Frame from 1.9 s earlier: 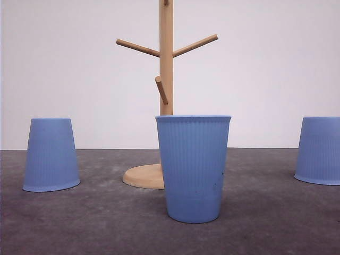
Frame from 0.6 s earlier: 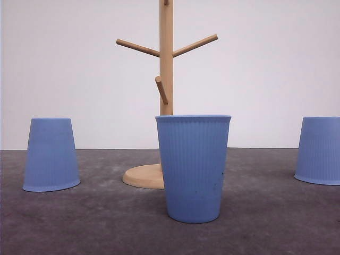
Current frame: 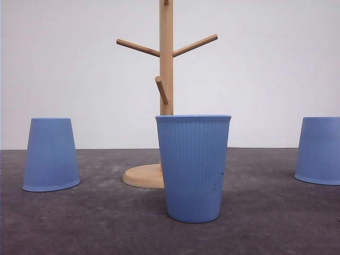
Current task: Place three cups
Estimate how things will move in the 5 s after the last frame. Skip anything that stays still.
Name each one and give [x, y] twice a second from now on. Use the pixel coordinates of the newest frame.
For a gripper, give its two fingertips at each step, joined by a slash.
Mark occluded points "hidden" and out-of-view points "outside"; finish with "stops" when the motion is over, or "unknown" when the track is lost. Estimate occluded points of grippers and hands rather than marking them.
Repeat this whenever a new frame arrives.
blue ribbed cup: [51, 156] [51, 156] [51, 156] [51, 156] [51, 156] [51, 156] [56, 151] [59, 112] [65, 57] [81, 32] [106, 41]
left gripper: outside outside [33, 26]/[30, 30] [56, 69]/[31, 77] [79, 112]/[32, 123] [84, 131]/[33, 141] [79, 127]/[36, 133] [76, 89]/[38, 95] [71, 33]/[44, 50] [79, 5]/[61, 33] [102, 14]/[86, 45]
right gripper: outside outside outside outside [338, 46]/[339, 50] [338, 46]/[339, 50] [338, 46]/[339, 50] [338, 46]/[339, 50] [335, 43]/[339, 48] [333, 40]/[337, 45] [332, 39]/[337, 44]

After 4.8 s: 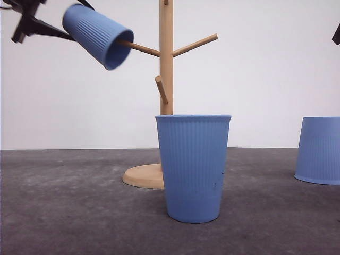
blue ribbed cup: [98, 37] [117, 48] [125, 55] [125, 59] stops
blue ribbed cup: [322, 151] [322, 151] [322, 151] [322, 151] [322, 151] [322, 151] [322, 151] [322, 151] [322, 151] [324, 132] [325, 107]
left gripper: [95, 10]/[78, 41] [113, 21]/[97, 52] [123, 25]/[103, 59] [118, 24]/[98, 64] [82, 15]/[64, 48] [22, 14]/[11, 45] [20, 46]/[17, 55] [27, 52]/[25, 56] stops
right gripper: [332, 39]/[337, 44] [332, 39]/[337, 44] [332, 39]/[337, 44] [332, 39]/[337, 44] [332, 39]/[337, 44] [332, 39]/[337, 44] [336, 41]/[339, 46] [328, 70]/[339, 77] [302, 105]/[339, 110] [301, 101]/[339, 106] [307, 86]/[339, 93]

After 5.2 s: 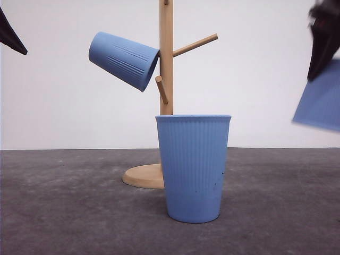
blue ribbed cup: [326, 97] [301, 66] [277, 35] [246, 34] [218, 48] [208, 57] stops
blue ribbed cup: [193, 166] [193, 166] [193, 166] [193, 166] [193, 166] [193, 166] [193, 166] [193, 166] [193, 166] [193, 166] [199, 160]
left gripper: [28, 52]/[25, 55] [28, 52]/[25, 55] [28, 52]/[25, 55] [28, 52]/[25, 55] [28, 52]/[25, 55] [28, 52]/[25, 55] [28, 52]/[25, 55] [28, 52]/[25, 55] [28, 52]/[25, 55] [28, 52]/[25, 55] [31, 49]/[3, 73]
right gripper: [310, 81]/[339, 88] [294, 46]/[315, 66] [277, 12]/[290, 44] [249, 5]/[259, 46] [220, 22]/[232, 61] [213, 28]/[228, 65] [229, 11]/[244, 51] [253, 13]/[281, 51] [246, 40]/[287, 70] [214, 98]/[257, 123] [222, 139]/[234, 148]

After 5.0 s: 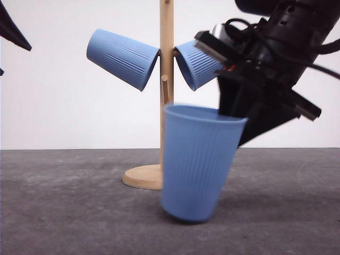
blue ribbed cup: [199, 160] [172, 67] [146, 22] [136, 1] [138, 2] [143, 4] [151, 26] [159, 63] [162, 70] [155, 89] [159, 93]
left gripper: [31, 49]/[3, 73] [74, 0]/[57, 38] [120, 0]/[108, 53] [145, 0]/[138, 56] [147, 0]/[138, 41] [148, 0]/[136, 48] [164, 2]/[142, 64] [181, 33]/[156, 92] [185, 43]/[165, 94] [177, 66]/[159, 111] [178, 67]/[162, 112]
right gripper: [222, 139]/[234, 148] [201, 80]/[202, 94] [178, 37]/[178, 48] [170, 9]/[170, 18] [189, 5]/[189, 20] [221, 1]/[220, 26] [256, 0]/[253, 18] [268, 0]/[265, 14] stops

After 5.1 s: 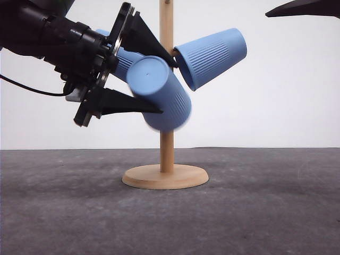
blue ribbed cup: [159, 94] [168, 101] [164, 103] stops
left gripper: [178, 66]/[163, 112] [183, 54]/[166, 109] [189, 41]/[169, 105] [137, 13]/[113, 67] [70, 42]/[41, 70] [39, 55]/[16, 68] [32, 57]/[22, 64] outside outside outside outside
right gripper: [269, 0]/[265, 14] [269, 0]/[266, 15] [270, 0]/[266, 16] [264, 0]/[276, 33] [301, 47]/[319, 60] [318, 66]/[333, 70] [321, 66]/[328, 69] [322, 65]/[327, 69] [322, 65]/[327, 69] [322, 65]/[327, 69] [325, 64]/[329, 68]

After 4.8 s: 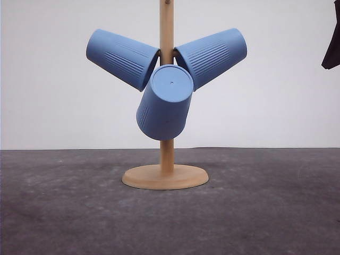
right gripper: [322, 65]/[327, 69] [329, 62]/[333, 66] outside outside outside outside outside outside outside outside outside

